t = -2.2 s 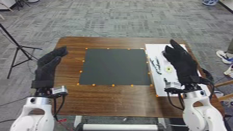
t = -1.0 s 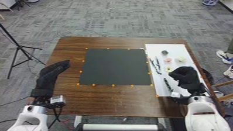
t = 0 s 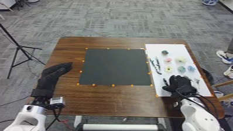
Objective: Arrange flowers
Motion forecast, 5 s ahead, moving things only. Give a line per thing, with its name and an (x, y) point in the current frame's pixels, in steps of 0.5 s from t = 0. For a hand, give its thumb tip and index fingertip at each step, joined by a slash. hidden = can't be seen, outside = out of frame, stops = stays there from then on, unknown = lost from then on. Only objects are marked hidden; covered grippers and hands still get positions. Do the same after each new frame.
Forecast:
dark green leafy sprig: (169, 86) (170, 86) (171, 85) (169, 86) (168, 86) (168, 86) (167, 87) (166, 88) (168, 80) (157, 67) (126, 62)
left robot hand: (64, 70)/(71, 63) (66, 71)/(74, 65) (66, 71)/(74, 66) (62, 69)/(70, 64) (61, 69)/(69, 63) (61, 69)/(69, 64) (62, 69)/(69, 64) (62, 70)/(70, 64) (61, 70)/(69, 64) (53, 68)/(62, 64) (34, 64)/(48, 63)
right robot hand: (163, 88)/(171, 78) (165, 86)/(171, 79) (169, 85)/(171, 79) (168, 77)/(170, 73) (167, 81)/(170, 76) (166, 87)/(169, 81) (166, 90)/(169, 84) (167, 89)/(168, 84) (169, 81)/(170, 77) (158, 69)/(159, 66) (127, 64)/(128, 59)

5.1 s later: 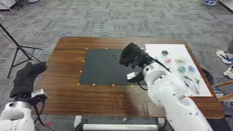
dark green leafy sprig: (120, 60) (105, 70) (99, 75) (99, 77) (98, 79) (98, 79) (98, 79) (98, 79) (98, 79) (98, 79) hidden
left robot hand: (30, 63)/(45, 63) (33, 62)/(48, 61) (36, 61)/(50, 61) (39, 62)/(52, 61) (41, 62)/(54, 61) (40, 62)/(53, 61) (40, 62)/(53, 62) (40, 63)/(53, 62) stops
right robot hand: (121, 63)/(122, 58) (105, 71)/(106, 67) (98, 77)/(99, 72) (97, 80)/(97, 75) (97, 81)/(96, 75) (97, 78)/(95, 67) (98, 79)/(96, 65) (101, 83)/(99, 72) (99, 86)/(95, 75) (99, 89)/(92, 74) (99, 93)/(89, 75)

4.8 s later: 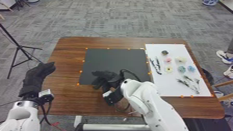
right robot hand: (102, 90)/(92, 72) (96, 94)/(87, 75) (95, 96)/(85, 77) (98, 97)/(84, 80) (100, 94)/(88, 76) (102, 93)/(88, 76) (102, 92)/(87, 78) (102, 91)/(86, 81) (103, 91)/(89, 74) (107, 89)/(94, 71) (113, 86)/(101, 72)

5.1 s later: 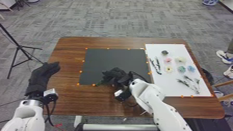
dark green leafy sprig: (101, 81) (99, 80) (98, 80) (97, 80) stops
left robot hand: (46, 63)/(59, 62) (47, 63)/(60, 61) (48, 63)/(61, 62) (49, 63)/(62, 62) (51, 62)/(64, 62) (47, 63)/(60, 62) (43, 66)/(56, 65) (41, 69)/(54, 68) (43, 70)/(55, 69) (43, 71)/(57, 70) (44, 72)/(57, 71)
right robot hand: (114, 86)/(102, 72) (109, 85)/(96, 72) (108, 84)/(95, 72) (109, 84)/(96, 71) (109, 83)/(95, 70) (109, 81)/(95, 66) (144, 60)/(142, 47) (178, 56)/(186, 47) (190, 77)/(200, 72) (189, 85)/(200, 80) (192, 85)/(197, 80)

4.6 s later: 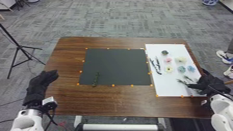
branched green flower stems: (190, 84) (193, 84) (192, 70) (158, 65) (126, 62) (121, 70) (115, 73) (109, 77) (107, 78) stops
right robot hand: (188, 86)/(198, 82) (193, 85)/(197, 80) (192, 71)/(196, 68) (159, 67)/(162, 63) (127, 65)/(130, 60) (122, 72)/(125, 68) (117, 75)/(118, 70) (112, 77)/(111, 71) (110, 81)/(104, 73) (111, 85)/(97, 75) (97, 85)/(102, 78)

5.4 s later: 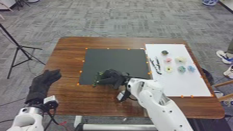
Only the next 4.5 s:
right robot hand: (97, 83)/(102, 76) (100, 81)/(104, 75) (102, 76)/(106, 72) (112, 76)/(114, 73) (116, 79)/(118, 80) (116, 74)/(119, 77) (118, 80)/(114, 75) (120, 96)/(103, 79) (118, 99)/(103, 80) (119, 98)/(104, 79)

